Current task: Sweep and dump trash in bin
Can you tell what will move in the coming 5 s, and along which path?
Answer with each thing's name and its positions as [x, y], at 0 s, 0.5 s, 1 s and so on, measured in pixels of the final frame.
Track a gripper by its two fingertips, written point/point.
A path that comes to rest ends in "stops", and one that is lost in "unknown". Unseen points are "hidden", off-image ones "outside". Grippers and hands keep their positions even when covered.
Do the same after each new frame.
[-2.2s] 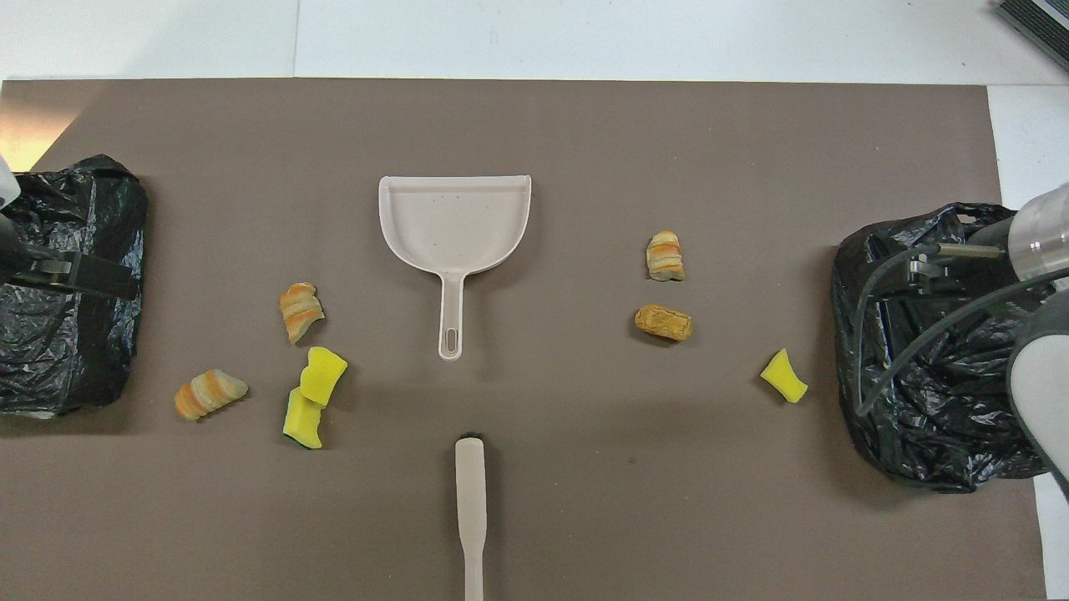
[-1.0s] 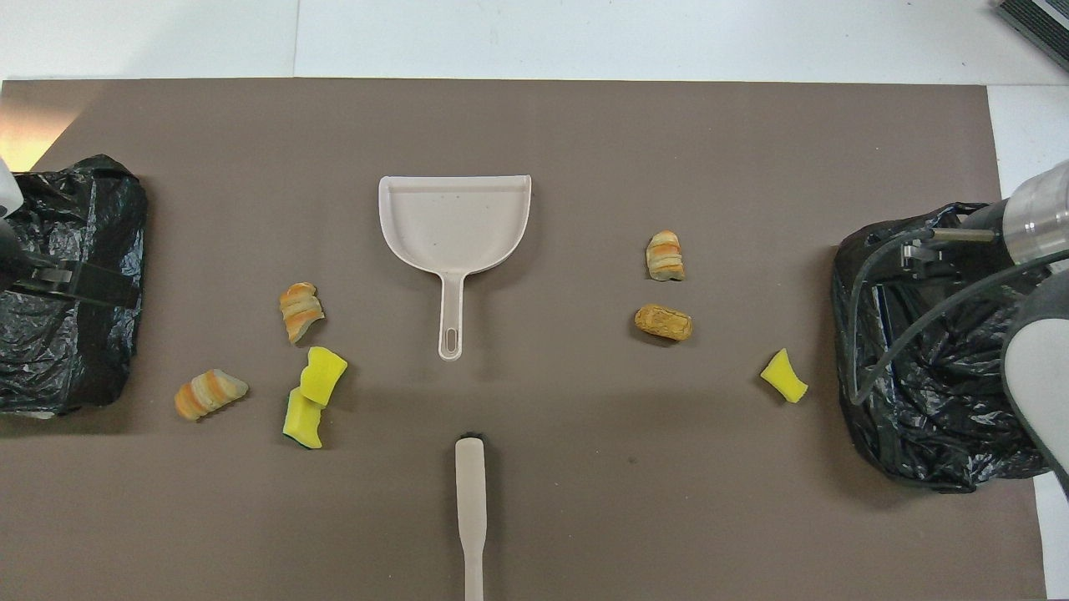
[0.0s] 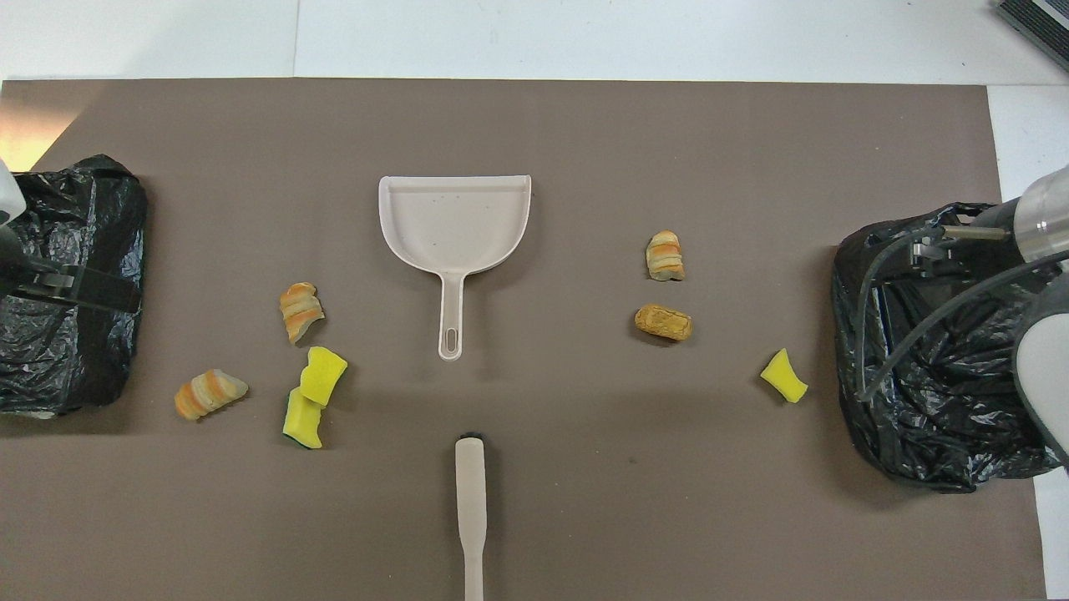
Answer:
beige dustpan: [454, 254] [454, 254] [454, 254] [454, 254] [454, 254] [454, 254] [460, 247] [469, 237] [520, 211] [560, 271] [557, 324]
beige hand brush: [471, 531] [471, 531] [471, 531] [471, 531] [471, 531] [471, 531] [471, 531] [471, 531] [470, 527] [433, 496] [329, 455]
robot's left gripper: [128, 300]/[39, 288] [138, 310]/[50, 298] [204, 383]/[125, 365] [328, 459]/[253, 441] [463, 529]/[394, 516] [501, 577]/[437, 566] [505, 587]/[443, 579] [495, 585]/[446, 579] [478, 581]/[460, 580] [450, 545]/[431, 547] [354, 490]/[334, 497]
robot's right gripper: [954, 287]/[866, 278] [866, 266]/[784, 257] [734, 226]/[658, 215] [612, 244]/[545, 233] [512, 282]/[449, 274] [483, 303]/[423, 301] [476, 289]/[432, 286] [476, 272]/[455, 271] [551, 240]/[529, 246] [612, 291]/[598, 308] [607, 315]/[604, 337]

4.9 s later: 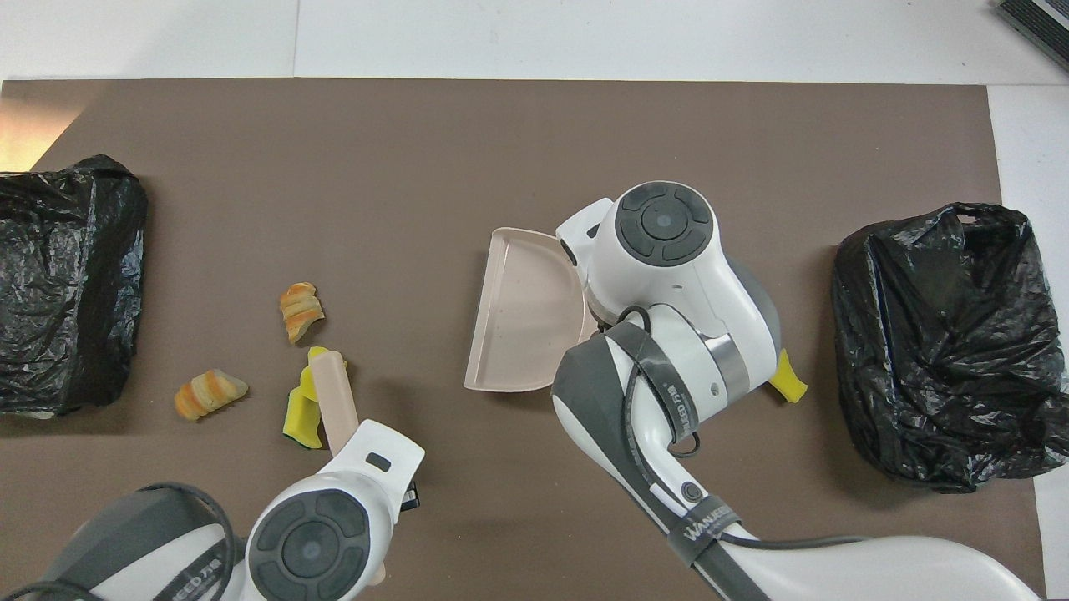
beige dustpan: [560, 321] [542, 340] [519, 339] stops
beige hand brush: [351, 461] [222, 428] [189, 454] [241, 439] [298, 401] [337, 359] [316, 349] [295, 338] [339, 343] [426, 374] [435, 373]
striped croissant piece: [301, 311] [301, 311] [301, 311] [301, 311] [306, 297] [346, 262] [346, 262] [346, 262] [382, 268] [424, 277] [421, 284]
long striped croissant piece: [210, 394] hidden [212, 393] [253, 371] [317, 340] [361, 299] [360, 299] [359, 299] [390, 307] [493, 330] [496, 334]
yellow sponge piece: [322, 374] [322, 374] [322, 374] [322, 374] [355, 357] [403, 326] [403, 326] [403, 326] [425, 340] [507, 361] [511, 361]
yellow and green sponge piece: [302, 419] [302, 419] [302, 419] [302, 419] [330, 395] [368, 356] [366, 357] [365, 358] [376, 362] [457, 389] [469, 389]
robot's left gripper: [370, 499]/[350, 506] [250, 449]/[231, 462] [219, 479]/[200, 491] [263, 465]/[245, 474] [321, 429]/[304, 435] [358, 387]/[341, 392] [325, 377]/[307, 379] [268, 362]/[250, 362] [336, 372]/[319, 370] [439, 413]/[422, 410] [442, 413]/[425, 410]
robot's right gripper: [611, 310]/[607, 333] [590, 326]/[590, 349] [562, 319]/[564, 341] [564, 326]/[565, 348] stops

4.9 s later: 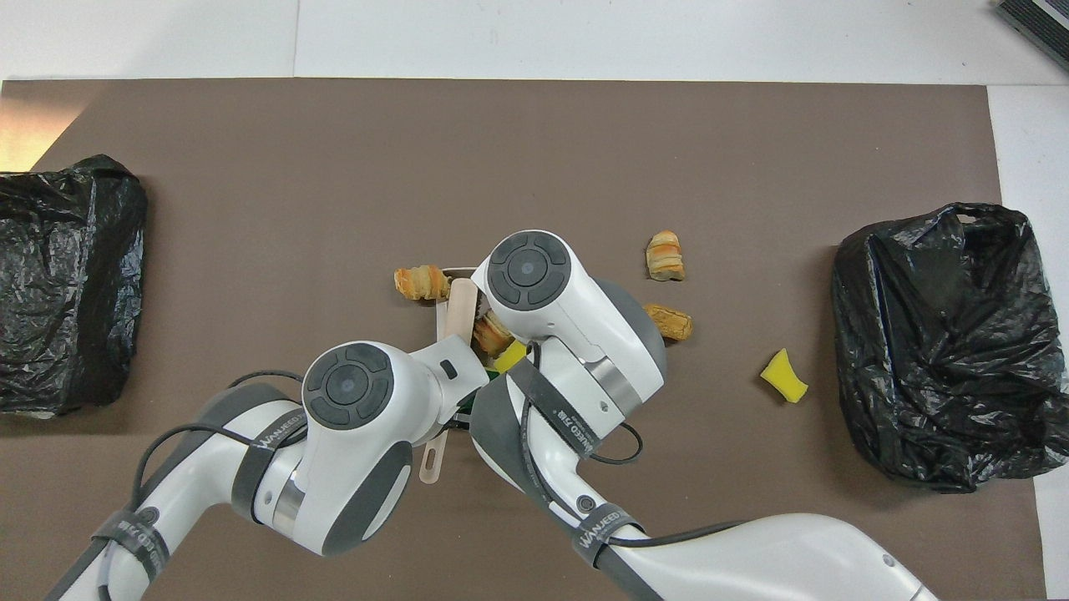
beige dustpan: [515, 346] [515, 346] [515, 346] [515, 345] [526, 340] [589, 316] [727, 278] [876, 291] [1012, 326] [1058, 325] [1024, 319]
beige hand brush: [446, 381] [372, 334] [359, 338] [404, 385] [375, 370] [318, 338] [388, 368] [439, 448] [448, 459] stops
striped croissant piece: [421, 284] [420, 287] [427, 291] [470, 313] [483, 314] [545, 289] [682, 249] [831, 262] [970, 296] [1018, 295] [971, 294]
long striped croissant piece: [496, 334] [496, 334] [496, 334] [499, 335] [518, 334] [586, 309] [725, 273] [875, 288] [1013, 322] [1058, 319] [1018, 316]
yellow sponge piece: [511, 361] [511, 361] [511, 361] [511, 361] [525, 361] [594, 344] [737, 313] [889, 328] [1029, 364] [1066, 363] [1034, 356]
yellow and green sponge piece: [469, 389] [468, 389] [468, 389] [467, 389] [476, 388] [538, 367] [676, 333] [828, 349] [967, 384] [1016, 380] [968, 376]
robot's left gripper: [450, 414]/[433, 412] [382, 372]/[364, 371] [337, 364]/[321, 361] [410, 426]/[394, 419] [374, 405]/[358, 401] [310, 366]/[293, 366] [407, 398]/[390, 401] [454, 486]/[436, 489] [463, 476]/[427, 484] [405, 359]/[344, 378] [331, 284]/[265, 292]
robot's right gripper: [560, 328]/[560, 349] [560, 328]/[560, 349] [560, 328]/[560, 349] [560, 328]/[560, 349] [566, 323]/[566, 345] [638, 300]/[639, 323] [801, 261]/[802, 286] [955, 276]/[958, 301] outside outside outside

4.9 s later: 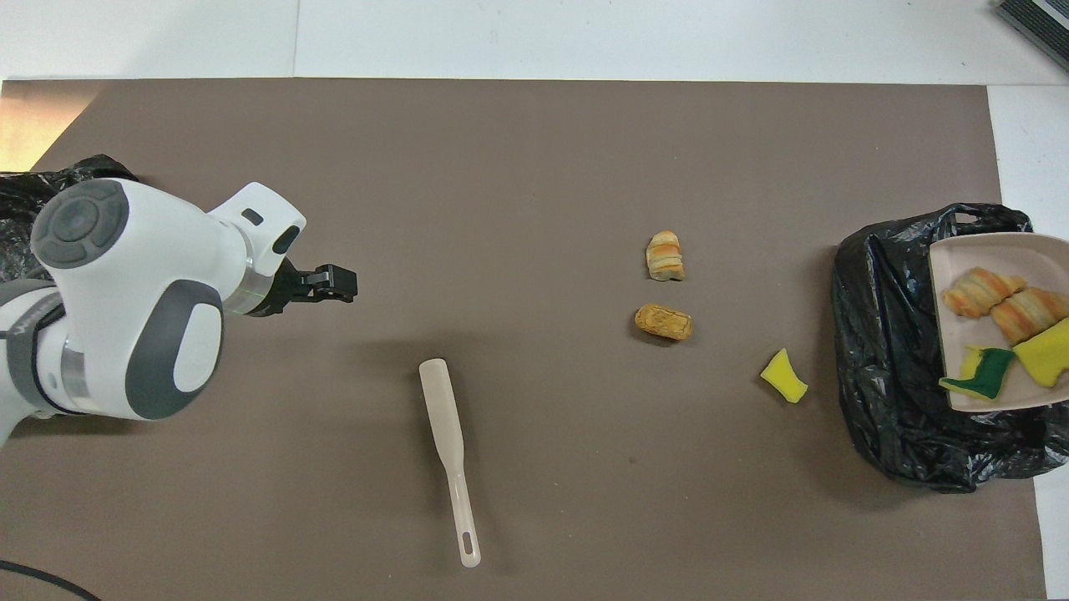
beige dustpan: [1027, 317] [1008, 330] [1019, 339] [1040, 341] [1027, 334] [957, 306] [831, 266] [720, 217] [616, 197] [510, 235] [458, 266]
striped croissant piece: [980, 292] [919, 302] [915, 307] [919, 305] [919, 305] hidden hidden hidden [919, 305] stops
long striped croissant piece: [1029, 314] [958, 328] [939, 340] [927, 339] [925, 344] hidden hidden hidden [924, 349] stops
yellow sponge piece: [1046, 354] [970, 367] [953, 380] [945, 370] [941, 375] [938, 382] hidden [937, 384] stops
yellow and green sponge piece: [977, 374] [920, 387] [912, 394] [910, 400] [910, 402] [910, 402] hidden [910, 402] stops
robot's left gripper: [343, 291]/[278, 301] [257, 273]/[182, 269] [191, 286]/[109, 275] [170, 280]/[86, 275] [148, 265]/[62, 265] stops
robot's right gripper: outside outside outside outside outside outside [914, 306]/[895, 328] [780, 271]/[757, 284] [652, 247]/[628, 253] [525, 277]/[502, 278] [469, 307]/[448, 309]

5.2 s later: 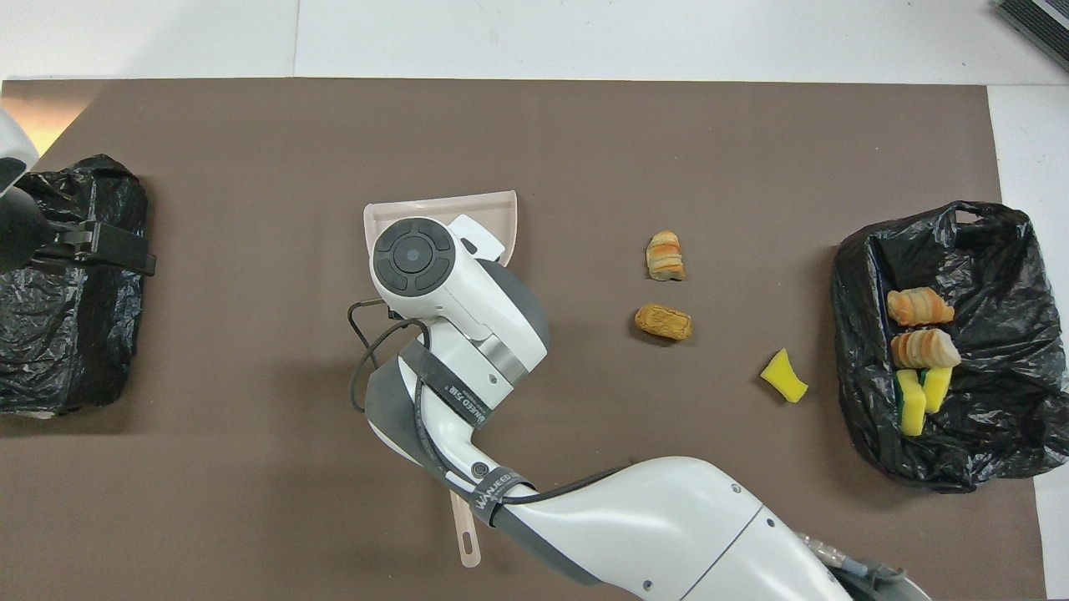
beige hand brush: [448, 459] [448, 459] [448, 459] [448, 459] [448, 459] [448, 459] [448, 459] [448, 459] [448, 459] [454, 458] [489, 447]
robot's left gripper: [145, 264]/[59, 264] [145, 264]/[59, 263] [145, 264]/[59, 263] [145, 263]/[60, 263] [156, 262]/[71, 260] [167, 260]/[83, 258] [211, 262]/[132, 256] [373, 260]/[307, 255] [437, 321]/[376, 315] [449, 347]/[396, 342] [447, 348]/[408, 346]
robot's right gripper: [460, 311]/[439, 313] [449, 314]/[427, 315] [439, 315]/[417, 315] [440, 309]/[414, 308] [445, 302]/[404, 299] [466, 388]/[418, 390] [497, 474]/[448, 483] [495, 508]/[447, 521] [497, 517]/[451, 530] [494, 521]/[465, 529] [496, 517]/[477, 522]

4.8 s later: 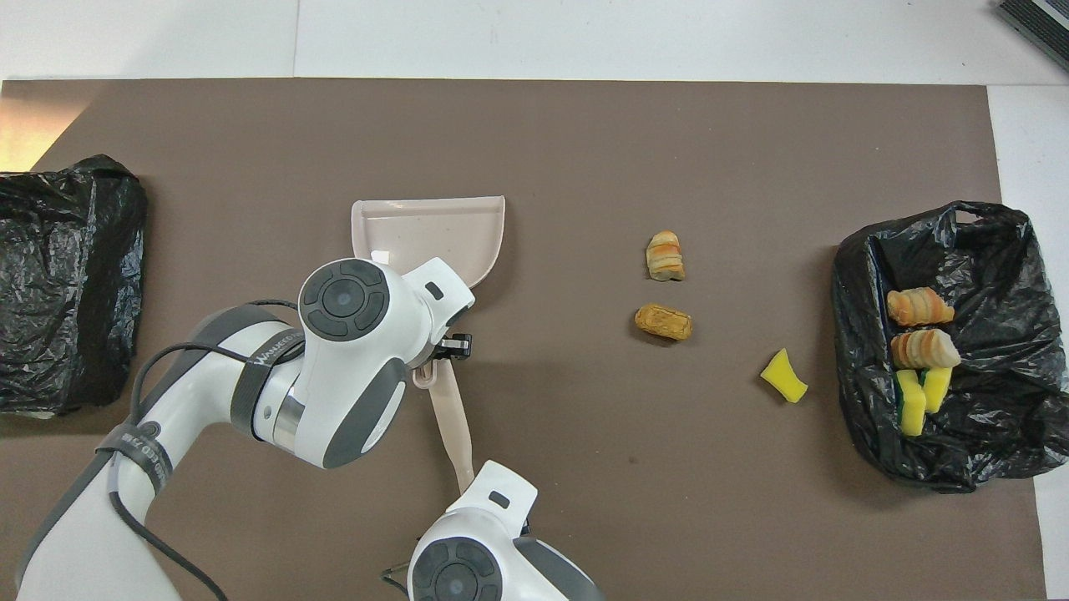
beige dustpan: [428, 277] [429, 277] [441, 273] [441, 259] [394, 208] [368, 227] [370, 266] [378, 305] [400, 298] [422, 294] [439, 298]
beige hand brush: [458, 457] [529, 435] [632, 413] [714, 395] [762, 415] [797, 455] [780, 454] [753, 443] [691, 372] [619, 347] [616, 309]
small striped croissant piece: [665, 255] [665, 255] [665, 255] [665, 255] [665, 255] [665, 255] [665, 255] [665, 255] [663, 254] [652, 244] [648, 240]
golden brown bread piece: [663, 322] [663, 322] [663, 322] [663, 322] [663, 322] [663, 322] [663, 322] [662, 322] [630, 312] [593, 308] [581, 308]
small yellow sponge piece: [783, 376] [783, 376] [783, 376] [783, 376] [783, 376] [783, 376] [762, 362] [734, 345] [669, 293] [595, 264] [580, 255]
robot's left gripper: [445, 349]/[407, 346] [446, 349]/[408, 346] [438, 349]/[417, 348] [429, 337]/[408, 333] [366, 291]/[344, 285] [294, 305]/[275, 292] [269, 335]/[260, 315] [269, 342]/[264, 320] [294, 329]/[290, 308] [321, 326]/[315, 306] [345, 346]/[338, 326]
robot's right gripper: [489, 521]/[471, 526] [554, 507]/[534, 509] [644, 487]/[623, 485] [720, 460]/[699, 456] [767, 486]/[746, 481] [801, 534]/[779, 528] [803, 552]/[782, 543] [752, 515]/[733, 508] [686, 432]/[668, 426] [614, 405]/[595, 402] [612, 382]/[592, 380]

